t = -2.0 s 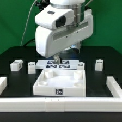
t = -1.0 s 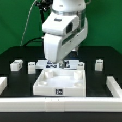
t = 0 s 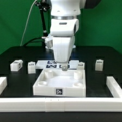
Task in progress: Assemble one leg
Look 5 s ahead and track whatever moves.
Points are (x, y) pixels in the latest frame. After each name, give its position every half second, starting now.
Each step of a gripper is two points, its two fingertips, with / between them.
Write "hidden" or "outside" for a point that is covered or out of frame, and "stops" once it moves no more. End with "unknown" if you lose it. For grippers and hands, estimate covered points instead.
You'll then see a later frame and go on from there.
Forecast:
white square tabletop: (61, 83) (61, 83) (61, 83) (61, 83) (61, 83) (60, 83) (63, 84) (76, 87) (78, 88) (86, 89) (88, 89)
gripper: (65, 69)/(67, 62) (63, 70)/(66, 62) (67, 73)/(68, 65) (65, 79)/(66, 71) (65, 77)/(66, 73) (65, 75)/(66, 74) (66, 75)/(66, 74) (76, 79)/(76, 78) (78, 79)/(78, 78) (86, 81)/(85, 80) (86, 81)/(86, 80)

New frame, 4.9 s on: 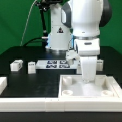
gripper: (86, 81)/(86, 80) (86, 84)/(85, 77) (87, 85)/(85, 76) (86, 72)/(86, 65) (84, 69)/(88, 63) (83, 65)/(97, 62) (87, 64)/(103, 63) (93, 62)/(109, 63) (93, 62)/(109, 62) (91, 61)/(107, 62) (90, 61)/(105, 62)

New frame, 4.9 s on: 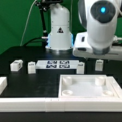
white table leg with tags: (99, 65) (99, 65) (99, 65) (99, 65) (100, 63) (100, 60) (100, 57) (100, 55) (104, 53) (103, 57) (102, 61)
gripper: (90, 60)/(105, 62) (91, 63)/(106, 65) (92, 64)/(106, 65) (96, 64)/(103, 65) (96, 64)/(103, 65) (94, 55)/(101, 56) (96, 57)/(103, 57) (96, 56)/(103, 55) (99, 54)/(107, 53) (99, 57)/(107, 56) (96, 60)/(104, 59)

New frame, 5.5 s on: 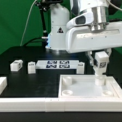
white table leg with tags: (101, 64) (101, 67) (102, 70) (104, 73) (107, 76) (110, 76) (109, 77) (107, 80) (107, 81) stops
gripper: (96, 66)/(105, 64) (100, 70)/(109, 69) (95, 69)/(104, 69) (95, 72)/(105, 72) (101, 77)/(110, 76) (104, 76)/(114, 75) (102, 77)/(111, 76) (101, 80)/(110, 79) (101, 83)/(110, 81) (95, 83)/(116, 81) (94, 78)/(116, 76)

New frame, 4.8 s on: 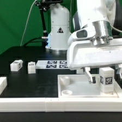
gripper: (95, 83)/(116, 81) (94, 76)/(116, 74) (96, 78)/(117, 74) (94, 80)/(115, 75) (98, 79)/(111, 76) (100, 78)/(109, 76) (102, 77)/(112, 77) (105, 77)/(113, 78) (100, 77)/(119, 78) (97, 80)/(121, 79) (97, 79)/(118, 76)

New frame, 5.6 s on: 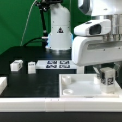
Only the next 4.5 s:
gripper: (102, 78)/(113, 77) (103, 78)/(113, 78) (104, 77)/(113, 79) (105, 77)/(112, 79) (101, 76)/(121, 80) (97, 78)/(121, 78) (99, 78)/(117, 77) (103, 78)/(113, 77) (103, 77)/(113, 78) (103, 77)/(112, 79)

